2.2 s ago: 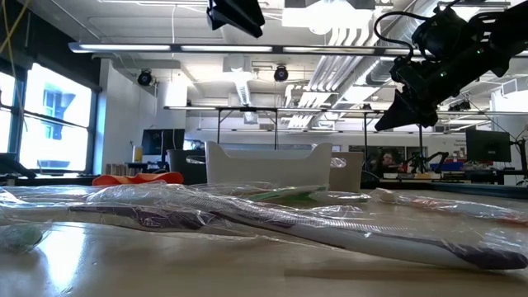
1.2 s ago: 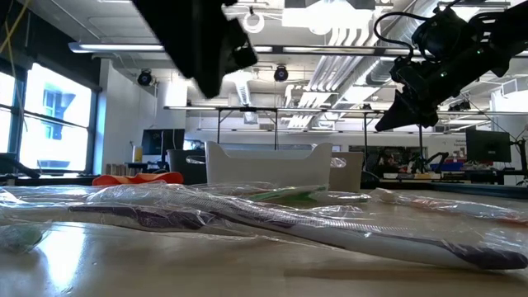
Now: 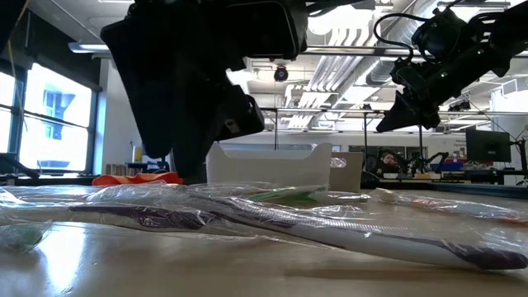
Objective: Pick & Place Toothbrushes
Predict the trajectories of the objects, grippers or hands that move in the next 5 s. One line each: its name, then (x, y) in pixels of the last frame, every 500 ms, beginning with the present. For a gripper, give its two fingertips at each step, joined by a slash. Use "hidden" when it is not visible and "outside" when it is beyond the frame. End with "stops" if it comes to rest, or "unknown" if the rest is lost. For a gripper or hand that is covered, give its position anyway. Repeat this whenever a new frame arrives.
wrapped purple and white toothbrush: (314, 225) (314, 225) (314, 225) (314, 225) (314, 225) (304, 233) (321, 229) (350, 223) stops
wrapped purple and white toothbrush: (116, 218) (116, 218) (116, 218) (116, 218) (116, 218) (101, 229) (124, 226) (161, 221) stops
robot's left gripper: (192, 166)/(170, 146) (207, 164)/(191, 143) (232, 160)/(224, 139) (220, 166)/(212, 146) (189, 187)/(180, 175) (179, 224)/(167, 214) (187, 223)/(178, 213) (252, 163)/(253, 150) (352, 77)/(357, 50) (362, 131)/(368, 117) (339, 183)/(340, 179)

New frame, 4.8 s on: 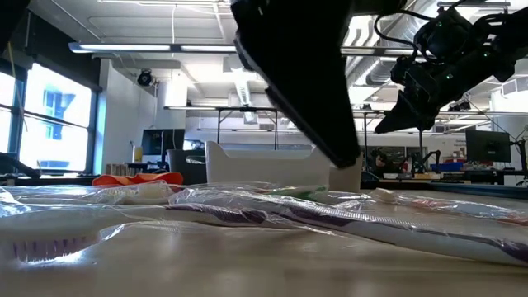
wrapped purple and white toothbrush: (350, 223) (350, 223) (348, 222) (344, 207) (330, 137) (316, 67) (302, 50) (289, 69) (271, 61) (271, 100) hidden
robot's left gripper: (344, 160)/(347, 152) (340, 190)/(341, 186) (334, 233)/(334, 237) (330, 241)/(330, 245) (331, 238)/(331, 238) (351, 109)/(352, 104) (304, 39)/(305, 35) (303, 75)/(305, 73) (289, 93)/(291, 92) (285, 127)/(287, 126) (273, 158)/(275, 158)

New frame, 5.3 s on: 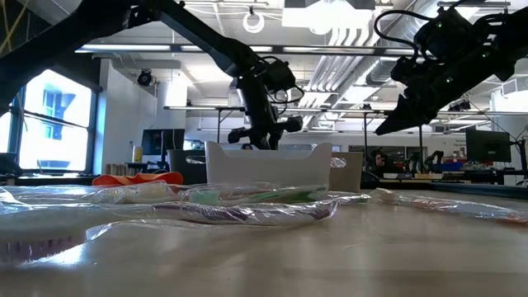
robot's left gripper: (271, 160)/(273, 160) (268, 161)/(278, 160) (270, 153)/(283, 150) (270, 127)/(281, 122) (281, 122)/(292, 117) (286, 121)/(296, 119) (240, 85)/(245, 80) (190, 43)/(186, 32) (170, 39)/(162, 27) (171, 39)/(163, 27) (169, 51)/(163, 37)
robot's right gripper: (377, 132)/(377, 132) (377, 132)/(377, 132) (377, 132)/(377, 132) (372, 126)/(372, 126) (371, 124)/(371, 124) (371, 124)/(371, 124) (373, 126)/(373, 126) (365, 114)/(366, 115) stops

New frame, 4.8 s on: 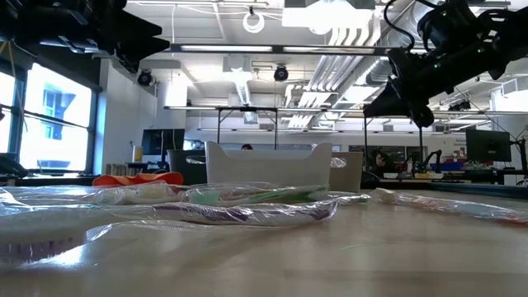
robot's left gripper: (171, 43)/(164, 30) (169, 51)/(163, 36) (170, 50)/(164, 35) (170, 51)/(164, 36) (181, 60)/(177, 44) (170, 59)/(166, 40) (128, 72)/(121, 47) (69, 95)/(50, 72) (17, 131)/outside outside outside
robot's right gripper: (364, 112)/(364, 113) (365, 114)/(365, 114) (364, 112)/(364, 112) (358, 88)/(358, 88) (354, 86)/(354, 86) (353, 97)/(353, 97) stops

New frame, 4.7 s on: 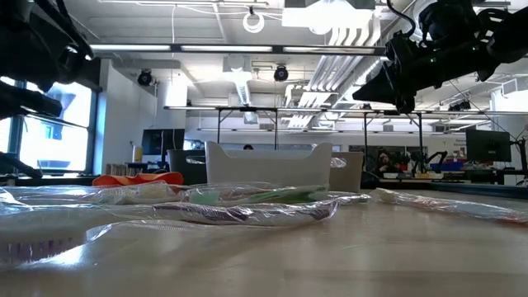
wrapped blue and white toothbrush: hidden hidden hidden hidden hidden (26, 134) (110, 93) (228, 52) (266, 84) (266, 121) (266, 134)
robot's left gripper: outside outside outside outside outside outside (118, 89)/(118, 88) (229, 56)/(229, 56) (265, 86)/(265, 86) (267, 122)/(267, 121) (263, 137)/(264, 137)
robot's right gripper: (353, 96)/(353, 96) (353, 96)/(353, 96) (353, 96)/(353, 97) (353, 97)/(353, 97) (353, 97)/(353, 97) (354, 100)/(354, 100) (354, 100)/(354, 100) (354, 100)/(354, 100) (356, 104)/(356, 104) stops

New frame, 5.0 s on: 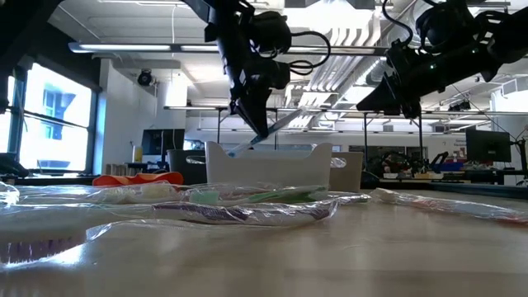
wrapped blue and white toothbrush: (266, 134) (269, 151) (271, 152) (280, 157) stops
robot's left gripper: (263, 137)/(264, 137) (261, 156)/(262, 156) (260, 160)/(262, 159) (262, 142)/(265, 138) (242, 128)/(244, 123) (214, 78)/(208, 68) (179, 109)/(174, 99) (122, 152)/(116, 144) (89, 164)/(89, 155) (122, 153)/(124, 138) (130, 147)/(131, 131)

